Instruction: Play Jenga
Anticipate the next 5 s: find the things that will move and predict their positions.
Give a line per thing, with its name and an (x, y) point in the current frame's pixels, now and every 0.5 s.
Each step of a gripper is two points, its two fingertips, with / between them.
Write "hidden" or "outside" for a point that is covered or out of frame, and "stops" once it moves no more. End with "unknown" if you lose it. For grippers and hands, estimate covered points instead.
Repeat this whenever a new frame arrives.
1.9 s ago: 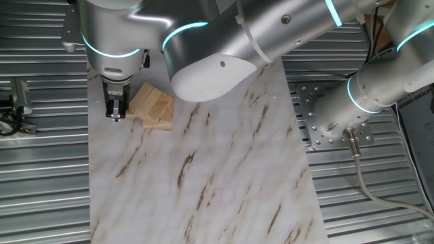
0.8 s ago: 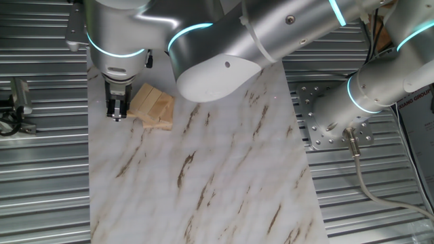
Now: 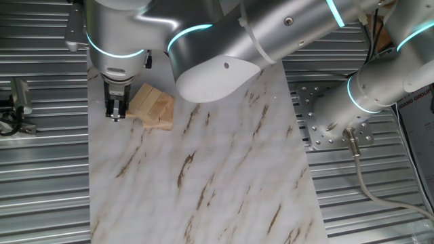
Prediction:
wooden Jenga block: (136, 113) (135, 113) (134, 113) (133, 114) (132, 114) (131, 114) (130, 114) (129, 114) (128, 114) (127, 115) (123, 115)
gripper: (116, 115)/(117, 108) (116, 115)/(116, 108) (115, 115)/(115, 108) (114, 116)/(114, 108) (113, 116)/(114, 108) (112, 116)/(113, 109) (111, 116)/(112, 109) (110, 116)/(111, 109) (109, 117)/(110, 109) (107, 117)/(108, 110) (105, 118)/(105, 111)

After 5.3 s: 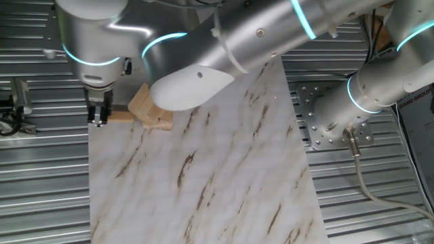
wooden Jenga block: (120, 116) (116, 117) (113, 119) (110, 119) (111, 121) stops
gripper: (100, 120)/(101, 113) (95, 123)/(95, 115) (93, 124)/(94, 116) (94, 124)/(95, 116) (93, 124)/(94, 116) (93, 127)/(94, 114) (93, 127)/(94, 113) (89, 129)/(90, 114) stops

